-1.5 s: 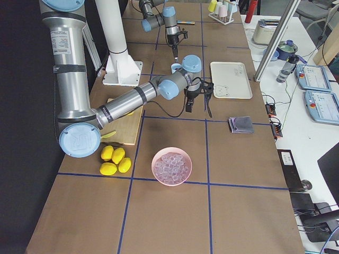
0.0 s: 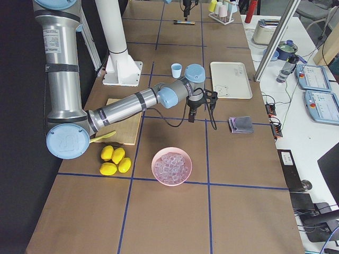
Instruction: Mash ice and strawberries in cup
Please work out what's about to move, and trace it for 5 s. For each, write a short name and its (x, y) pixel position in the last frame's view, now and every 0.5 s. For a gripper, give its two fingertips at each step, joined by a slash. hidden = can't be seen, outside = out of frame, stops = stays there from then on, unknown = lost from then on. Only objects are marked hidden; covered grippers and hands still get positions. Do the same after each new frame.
metal muddler with black tip: (184, 23) (184, 23) (184, 23) (184, 23) (184, 23) (184, 23) (185, 23) (185, 24) (185, 28) (185, 34) (185, 40)
robot's left gripper: (188, 14)/(186, 19) (189, 16)/(188, 21) (190, 17)/(190, 22) (189, 18)/(190, 23) (189, 19)/(189, 23) (188, 20)/(188, 24) (187, 22)/(187, 25) (188, 23)/(188, 25) (191, 26)/(190, 27) (192, 32)/(190, 32) (190, 40)/(187, 40)

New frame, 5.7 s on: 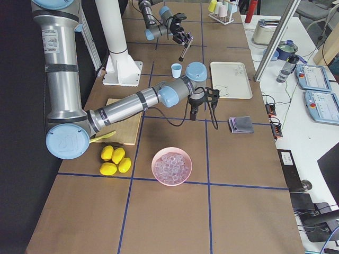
metal muddler with black tip: (186, 49) (184, 52) (181, 54) (180, 57) (179, 59) (179, 61) (179, 60) (182, 55) (191, 49) (199, 43) (204, 36)
robot's left gripper: (191, 45)/(187, 46) (189, 48)/(186, 49) (186, 51)/(182, 52) (183, 53)/(180, 54) (183, 56)/(180, 56) (182, 57)/(179, 58) (182, 56)/(179, 56) (187, 51)/(184, 52) (199, 45)/(196, 47) (209, 42)/(206, 44) (209, 32)/(207, 33)

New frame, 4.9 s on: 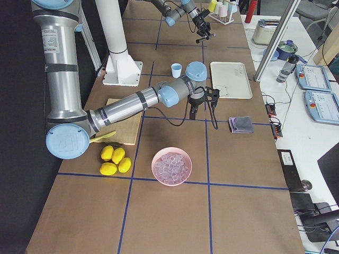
metal muddler with black tip: (206, 38) (198, 30) (191, 23) (187, 19) (187, 20) stops
robot's left gripper: (210, 35)/(208, 36) (202, 21)/(201, 23) (192, 17)/(192, 19) (190, 18)/(190, 20) (189, 18)/(189, 20) (190, 20)/(190, 21) (190, 20)/(190, 22) (190, 21)/(190, 23) (190, 20)/(190, 23) (190, 18)/(190, 24) (193, 15)/(192, 20)

